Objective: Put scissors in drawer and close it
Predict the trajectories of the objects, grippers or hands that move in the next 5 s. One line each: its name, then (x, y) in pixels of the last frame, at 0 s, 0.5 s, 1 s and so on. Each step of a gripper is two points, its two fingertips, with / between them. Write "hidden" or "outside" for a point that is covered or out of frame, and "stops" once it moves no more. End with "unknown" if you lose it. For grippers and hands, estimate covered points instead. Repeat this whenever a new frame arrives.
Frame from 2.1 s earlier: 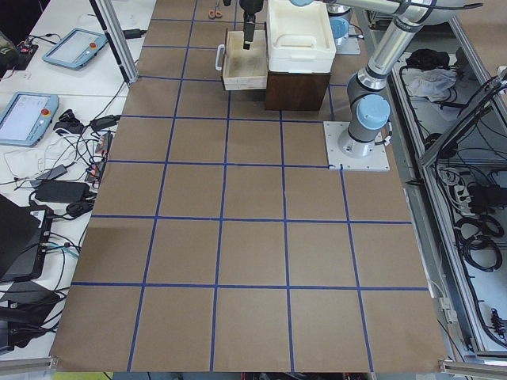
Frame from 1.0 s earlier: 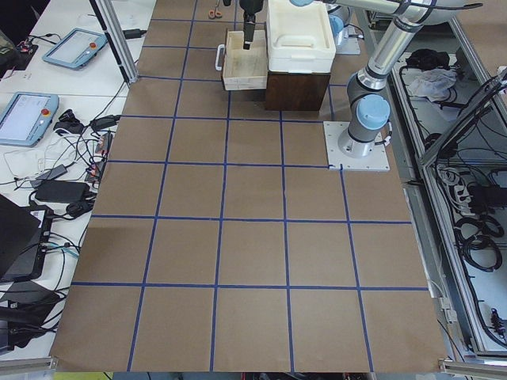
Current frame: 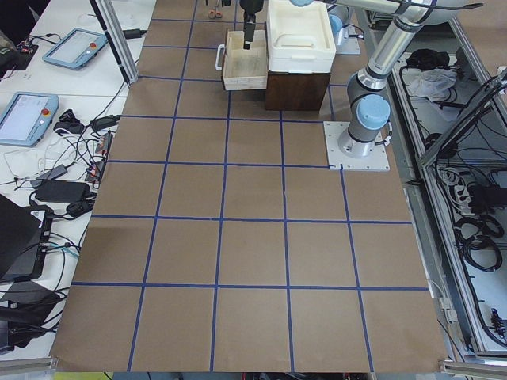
orange-handled scissors: (215, 11) (215, 11) (216, 11) (216, 7) (216, 3) (216, 0) hidden hidden hidden hidden (234, 19)
left gripper: (207, 5)/(223, 6) (209, 7)/(221, 8) (211, 9)/(220, 10) outside outside outside outside outside outside outside (231, 17)/(237, 17)

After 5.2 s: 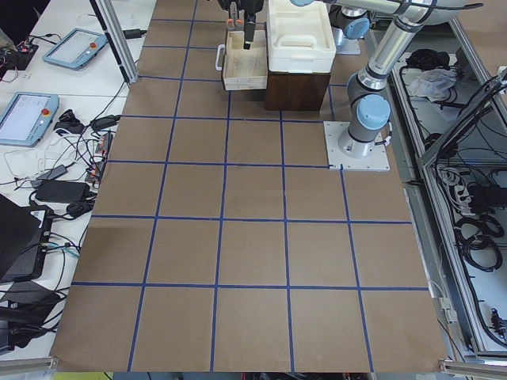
orange-handled scissors: (234, 19) (236, 31) (238, 41) (239, 50) (240, 54) (241, 57) (242, 60) stops
left gripper: (231, 17)/(237, 17) (234, 28)/(239, 28) (235, 38)/(240, 38) (236, 47)/(242, 47) (237, 51)/(243, 51) (235, 51)/(245, 51) (233, 50)/(248, 50) (232, 48)/(250, 48) (231, 31)/(249, 31) (230, 14)/(249, 15) (229, 6)/(248, 6)

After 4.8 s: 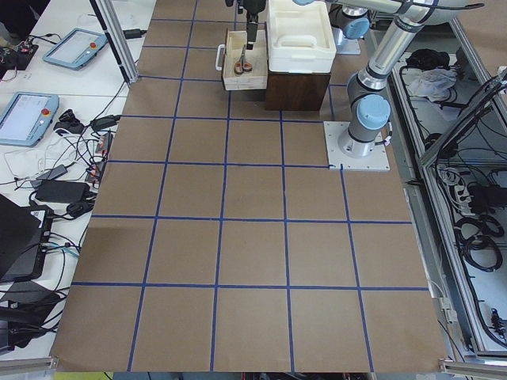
right gripper: (250, 49)/(250, 45) (250, 50)/(250, 46) (249, 50)/(249, 46) (248, 51)/(249, 47) (241, 52)/(242, 48) (226, 54)/(227, 50) (214, 57)/(215, 53) (209, 61)/(210, 57) (203, 66)/(204, 62) (206, 71)/(207, 67) (212, 76)/(212, 71)

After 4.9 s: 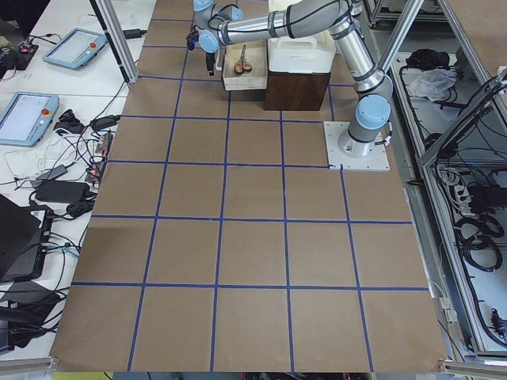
orange-handled scissors: (242, 63) (244, 63) (246, 63) (249, 62) (254, 62) (257, 62) hidden hidden hidden hidden hidden
wooden drawer with white handle: (245, 60) (247, 60) (249, 60) (252, 60) (257, 60) (263, 59) (272, 59) (278, 59) (283, 59) stops
right gripper: (212, 76)/(212, 71) (214, 73)/(214, 69) (217, 71)/(217, 67) (221, 69)/(221, 65) (226, 69)/(226, 65) (232, 68)/(232, 64) (241, 67)/(241, 63) (248, 66)/(248, 63) (253, 66)/(253, 63) (250, 59)/(250, 55) (240, 45)/(240, 41)

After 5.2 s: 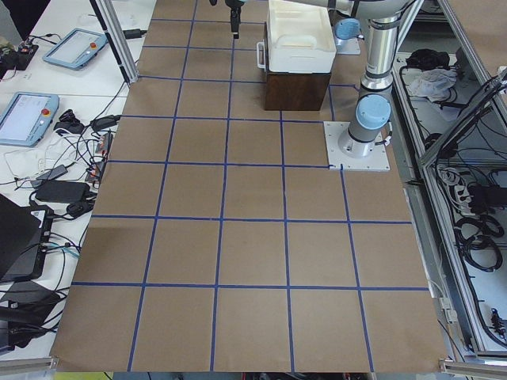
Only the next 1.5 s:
right gripper: (236, 39)/(236, 35) (241, 42)/(241, 38) (246, 45)/(247, 41) (247, 51)/(248, 47)

